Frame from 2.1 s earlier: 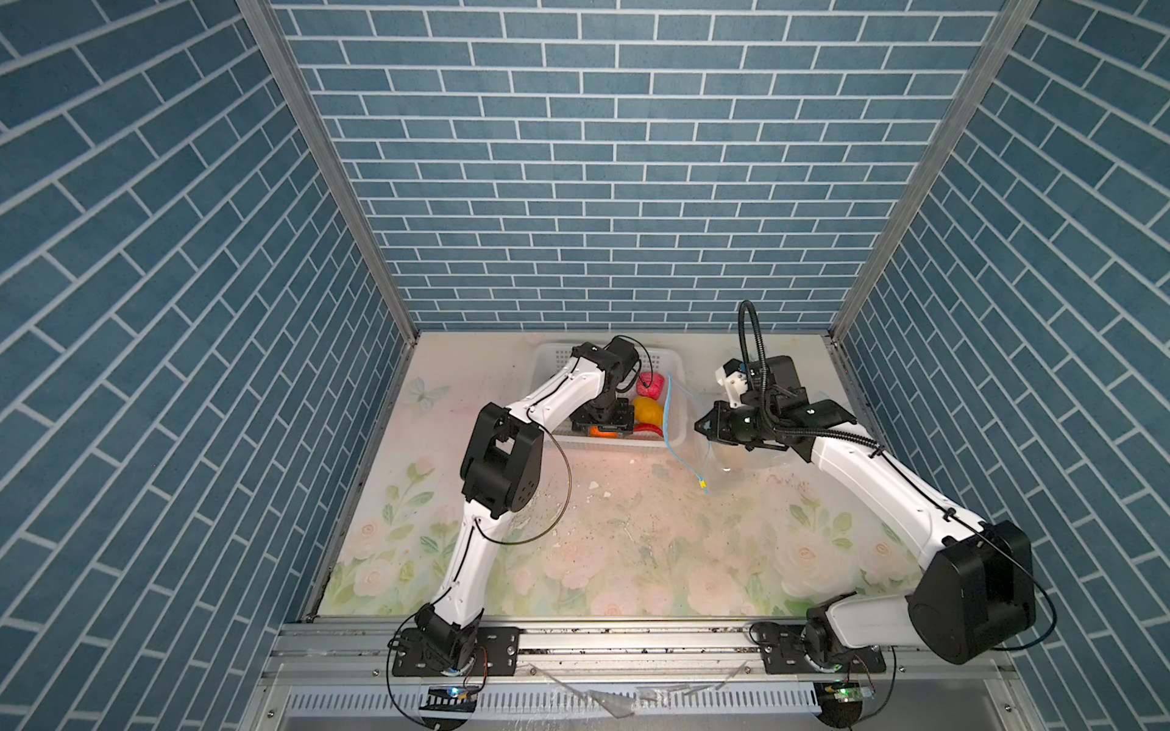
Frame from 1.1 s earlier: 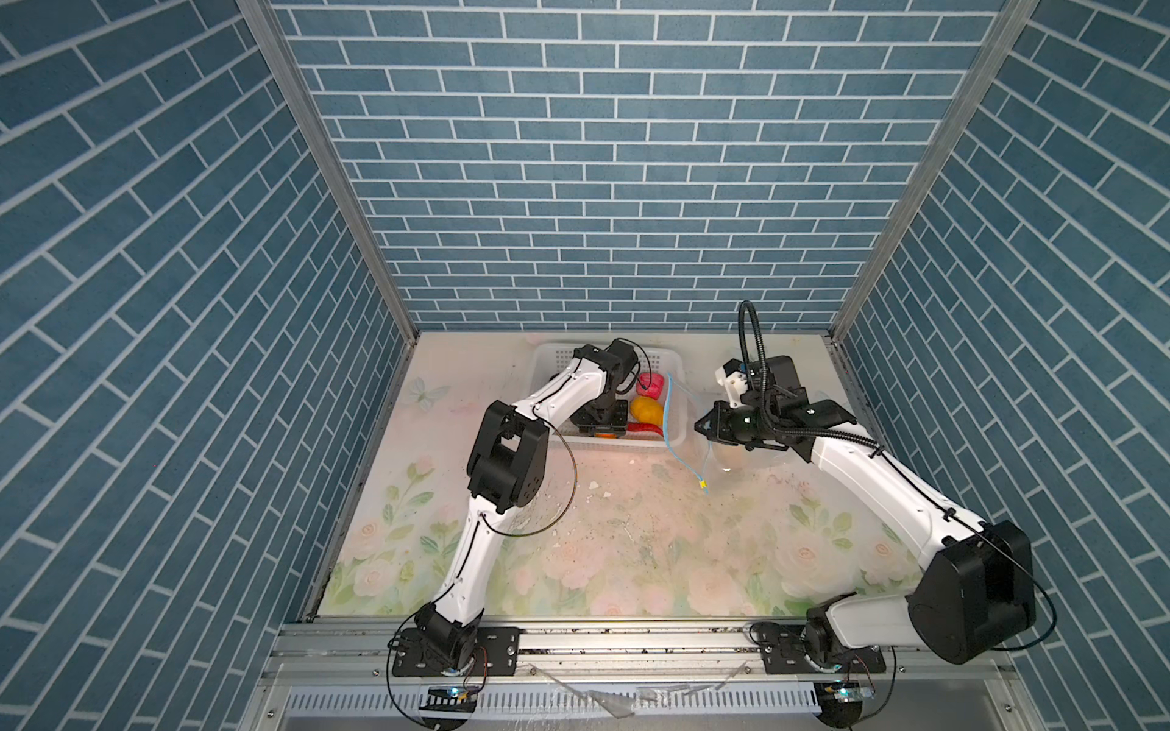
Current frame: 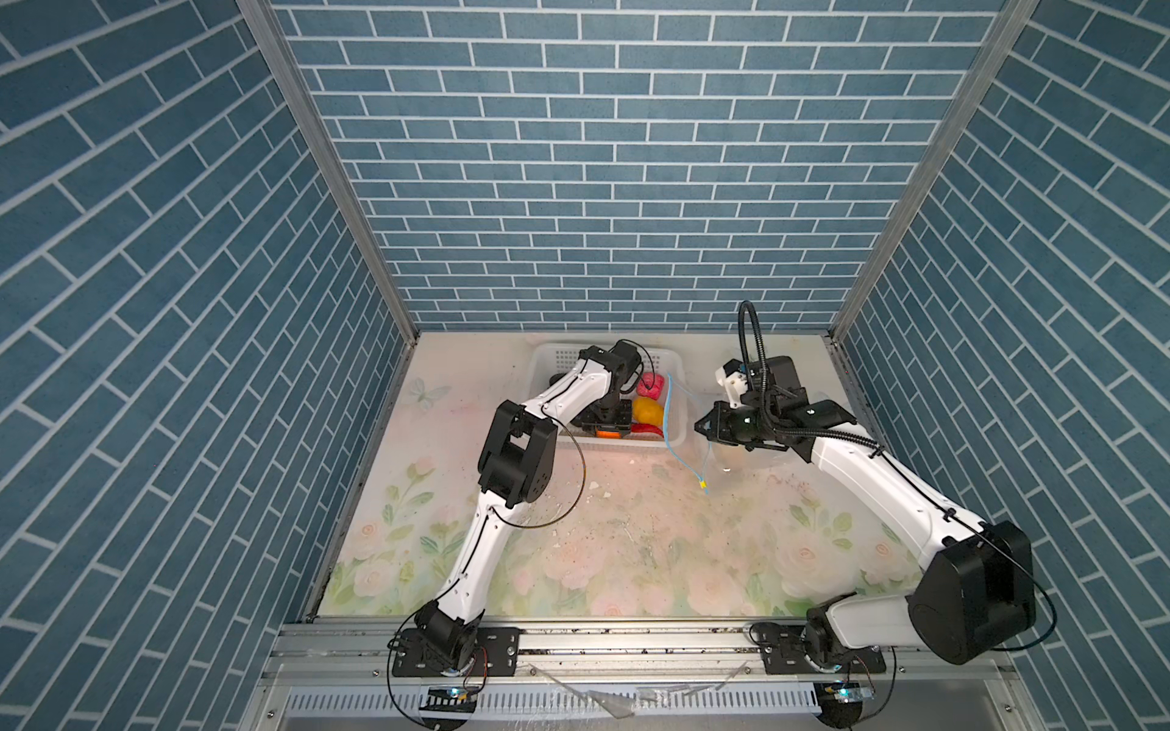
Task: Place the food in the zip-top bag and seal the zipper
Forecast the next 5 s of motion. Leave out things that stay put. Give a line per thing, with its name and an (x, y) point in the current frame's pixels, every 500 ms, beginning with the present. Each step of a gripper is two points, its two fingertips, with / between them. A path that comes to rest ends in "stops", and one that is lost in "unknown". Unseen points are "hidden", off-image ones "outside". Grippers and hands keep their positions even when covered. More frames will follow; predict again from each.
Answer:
orange fruit: (607, 428) (609, 424) (612, 415) (643, 418) (680, 413) (682, 425) (716, 440) (749, 454) stops
robot's left gripper: (597, 433)/(621, 434) (597, 427)/(618, 428) (604, 416)/(627, 416) (632, 421)/(653, 424) (673, 415)/(691, 419) (675, 427)/(693, 430) (671, 427)/(696, 432) (668, 427)/(696, 433) (637, 404)/(670, 410) (590, 388)/(624, 393) (569, 398)/(601, 403)

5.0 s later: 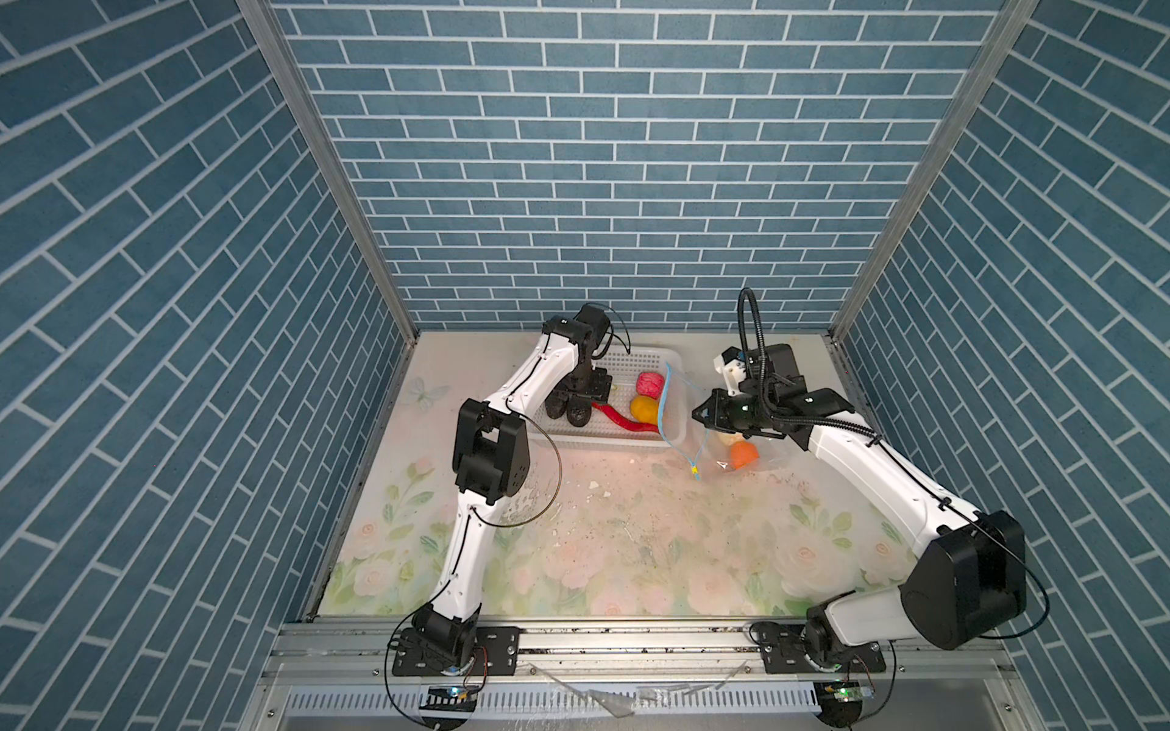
dark avocado: (580, 413) (580, 413) (580, 413) (580, 413) (580, 413) (581, 413) (584, 412) (594, 412) (622, 415) (643, 409) (666, 409)
robot's left gripper: (569, 398)/(601, 403) (567, 398)/(596, 402) (569, 400)/(596, 404) (570, 406)/(598, 410) (569, 409)/(598, 413) (571, 412)/(595, 415) (572, 411)/(595, 413) (584, 412)/(608, 415) (610, 414)/(636, 417) (632, 406)/(658, 411) (655, 404)/(680, 409)

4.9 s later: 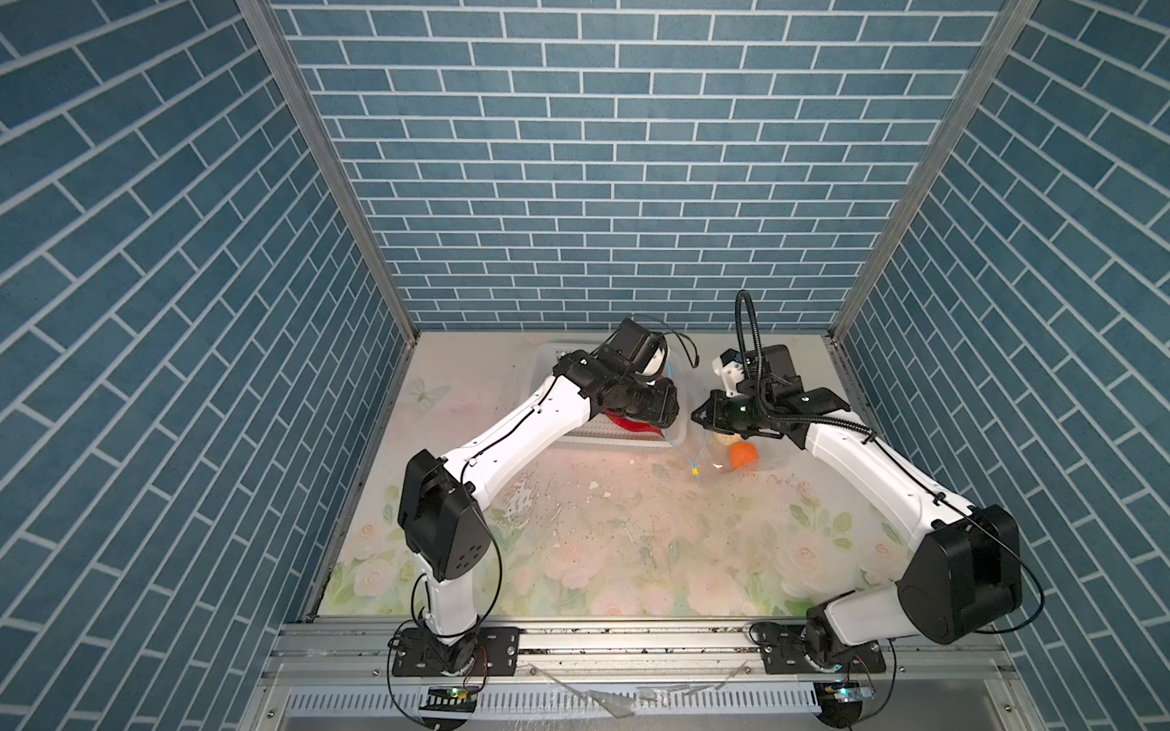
dark avocado: (664, 409) (673, 410) (673, 417) (671, 421) (670, 424) (677, 432) (680, 435) (684, 435) (714, 437) (727, 439) (724, 439)
robot's left gripper: (651, 406)/(677, 411) (663, 407)/(688, 412) (661, 412)/(686, 417) (659, 416)/(684, 420) (658, 419)/(682, 424) (655, 420)/(685, 426) (654, 420)/(685, 426) (651, 414)/(682, 420) (651, 423)/(681, 429) (593, 404)/(628, 404) (557, 388)/(590, 383)

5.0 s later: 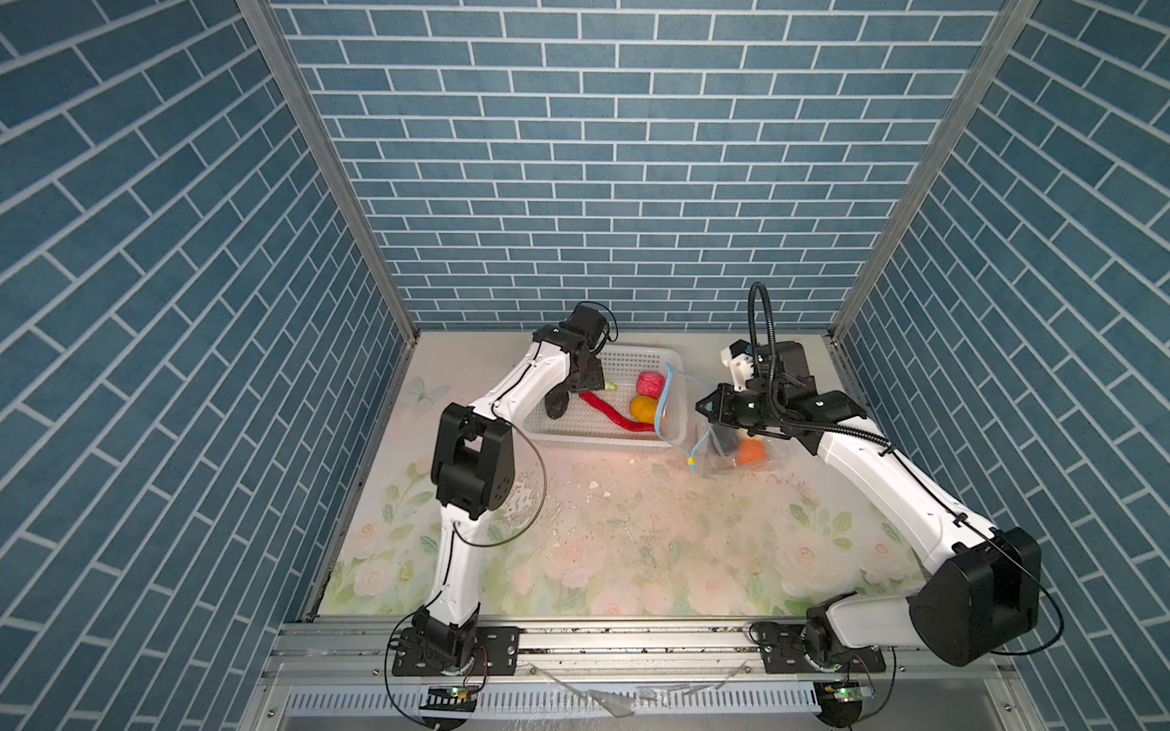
dark avocado: (556, 404) (556, 404) (556, 404) (558, 403) (562, 406) (578, 410) (619, 410) (664, 407) (673, 410) (680, 422) (696, 432)
robot's left gripper: (557, 388)/(590, 383) (546, 389)/(576, 388) (542, 397)/(569, 395) (547, 398)/(570, 396) (550, 401)/(572, 399) (563, 404)/(587, 401) (612, 403)/(636, 405) (657, 401)/(680, 407) (667, 407)/(689, 409) (666, 419)/(689, 420) (669, 416)/(698, 420)

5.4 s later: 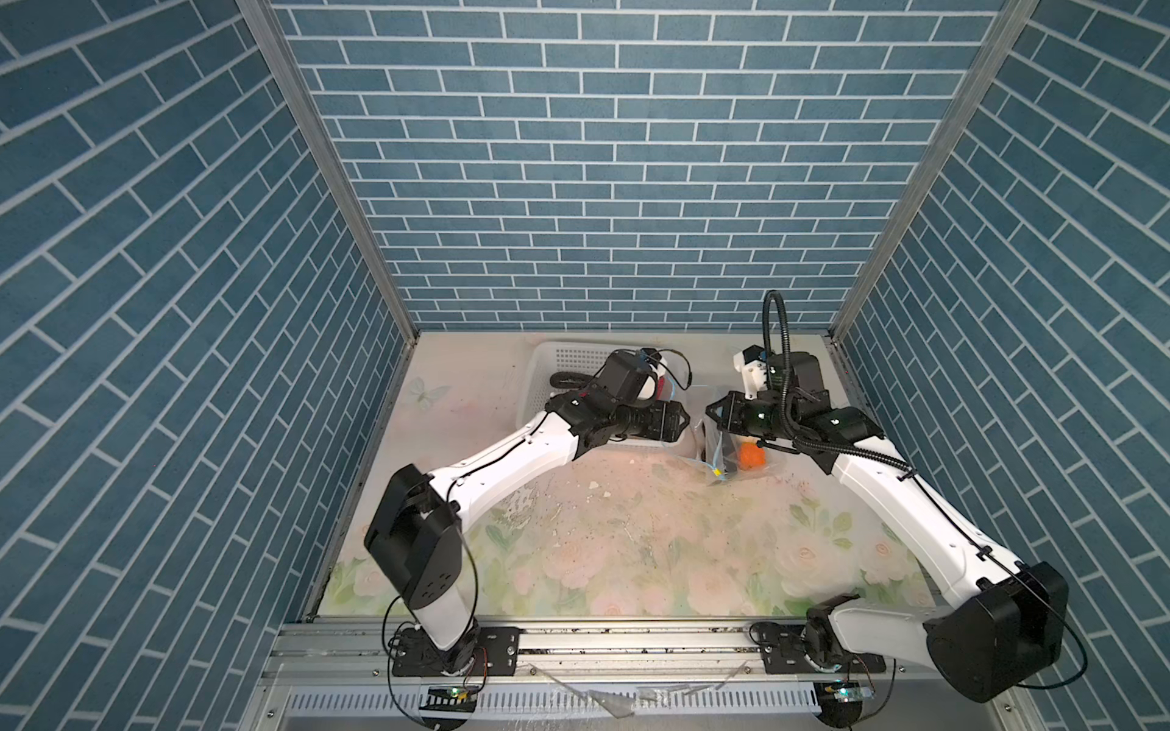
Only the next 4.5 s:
orange fruit: (751, 453) (751, 453) (751, 453) (751, 453) (751, 453) (751, 453) (751, 453) (751, 453) (720, 462) (689, 462)
dark avocado: (726, 448) (726, 448) (726, 448) (726, 448) (726, 448) (726, 448) (726, 448) (726, 450) (702, 471) (693, 486)
dark avocado: (709, 440) (709, 440) (709, 442) (709, 442) (709, 442) (709, 442) (709, 442) (709, 444) (691, 448) (675, 461)
clear zip-top bag: (722, 431) (722, 433) (722, 435) (722, 435) (722, 435) (722, 435) (722, 435) (722, 437) (709, 440) (697, 433)
white plastic basket: (603, 393) (603, 393) (605, 389) (608, 379) (612, 367) (616, 356) stops
red chili pepper: hidden (623, 418) (625, 416) (627, 405) (630, 394) (633, 382) (627, 378) (627, 378) (627, 378) hidden
pink-red fruit: (651, 384) (651, 384) (652, 381) (655, 372) (657, 361) (660, 351) stops
yellow fruit: hidden (647, 409) (647, 406) (649, 397) (652, 386) (654, 375) (654, 375) (654, 375) hidden (654, 375)
dark eggplant: (576, 380) (576, 380) (579, 376) (583, 367) (587, 358) (590, 349) stops
beige potato: (744, 437) (744, 437) hidden hidden hidden hidden hidden hidden (717, 444) (689, 446)
robot's left gripper: (655, 414)/(688, 420) (593, 449)/(635, 447) (607, 450)/(643, 439) (629, 425)/(660, 412) (640, 410)/(669, 398) (627, 409)/(655, 405) (666, 443)/(682, 444) (680, 441)/(681, 441) (686, 430)/(687, 430) (675, 417)/(675, 417)

